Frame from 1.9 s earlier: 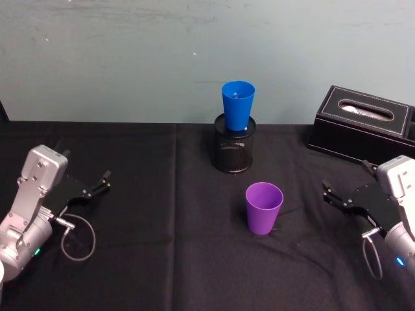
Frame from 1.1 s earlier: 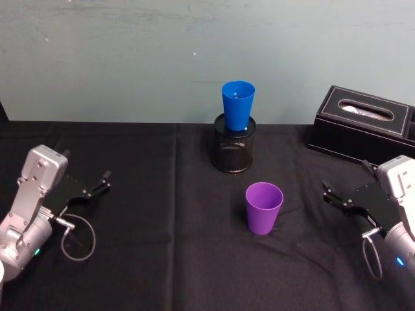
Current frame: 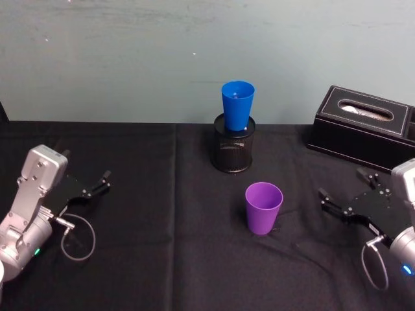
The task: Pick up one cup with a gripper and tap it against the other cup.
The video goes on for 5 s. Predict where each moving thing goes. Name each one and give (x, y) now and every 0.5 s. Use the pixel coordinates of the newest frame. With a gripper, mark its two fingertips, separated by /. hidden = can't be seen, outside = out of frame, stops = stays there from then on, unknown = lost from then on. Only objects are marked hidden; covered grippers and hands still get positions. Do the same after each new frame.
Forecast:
robot's right gripper: (321, 195)/(356, 175) (304, 207)/(338, 187) (290, 217)/(322, 196) (276, 219)/(308, 197) (264, 222)/(296, 200) (254, 219)/(285, 197) (248, 215)/(279, 193) (245, 213)/(275, 191) (243, 213)/(273, 191) (244, 212)/(272, 192) (247, 209)/(269, 193)

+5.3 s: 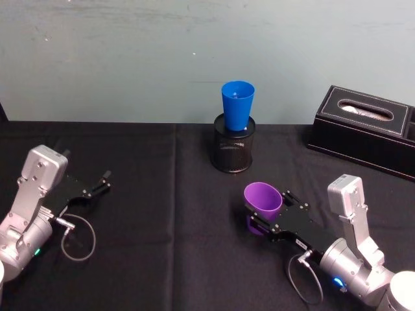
purple plastic cup: (262, 207) (268, 198) (278, 185) (285, 177) (285, 176) (285, 176) (283, 175) (276, 166) (270, 150) (269, 133) (266, 125)
robot's right gripper: (247, 209)/(269, 193) (252, 203)/(274, 187) (262, 185)/(287, 171) (270, 177)/(296, 162) (269, 177)/(295, 162) (269, 177)/(295, 162) (269, 177)/(295, 162) (258, 167)/(284, 153) (255, 150)/(280, 137) (253, 131)/(279, 119) (249, 120)/(275, 108)

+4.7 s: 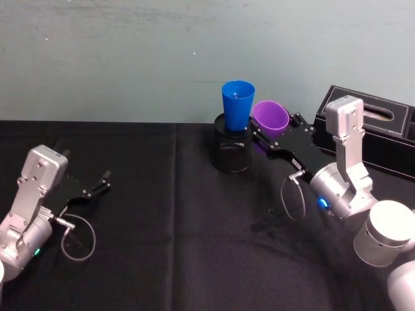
purple plastic cup: (268, 127) (265, 124) (261, 120) (258, 117) (257, 115) (255, 113) (255, 113) (258, 117) (260, 122) stops
robot's right gripper: (253, 124)/(278, 112) (247, 119)/(273, 107) (245, 116)/(270, 105) (242, 115)/(267, 103) (240, 113)/(265, 101) (239, 110)/(263, 97) (240, 111)/(265, 99) (242, 115)/(267, 103) (245, 120)/(270, 108) stops

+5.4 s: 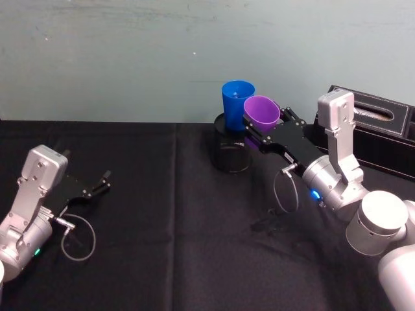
purple plastic cup: (260, 122) (260, 122) (260, 122) (260, 122) (260, 122) (260, 128) (260, 136) (261, 144) (262, 156) (263, 171) (263, 181)
robot's right gripper: (245, 120)/(269, 108) (245, 120)/(269, 108) (245, 120)/(270, 108) (245, 120)/(269, 108) (245, 120)/(270, 108) (247, 122)/(272, 110) (250, 129)/(275, 117) (246, 142)/(270, 129) (248, 153)/(271, 139) (247, 171)/(270, 157) (248, 182)/(270, 168)

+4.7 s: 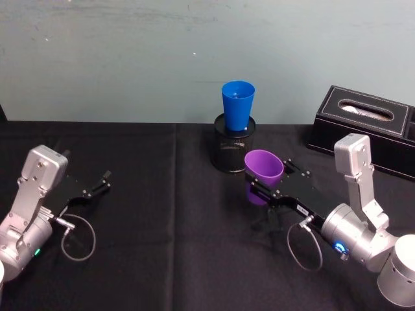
purple plastic cup: (263, 176) (264, 185) (263, 192) (261, 197) (259, 200) stops
robot's right gripper: (247, 176)/(270, 162) (249, 185)/(271, 171) (249, 192)/(271, 178) (247, 198)/(269, 183) (245, 200)/(266, 186) stops

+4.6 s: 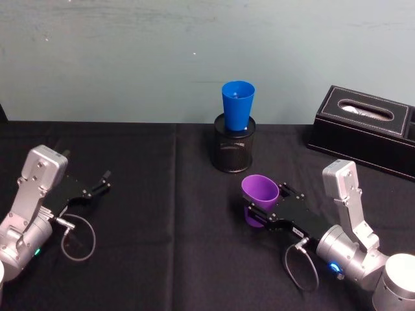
robot's right gripper: (245, 201)/(266, 186) (245, 201)/(266, 186) (245, 201)/(266, 186) (245, 201)/(266, 186) (245, 201)/(266, 186) (245, 201)/(266, 186) (245, 201)/(266, 186) (244, 201)/(266, 185) (241, 204)/(271, 183) (241, 203)/(270, 181) (246, 194)/(276, 172)

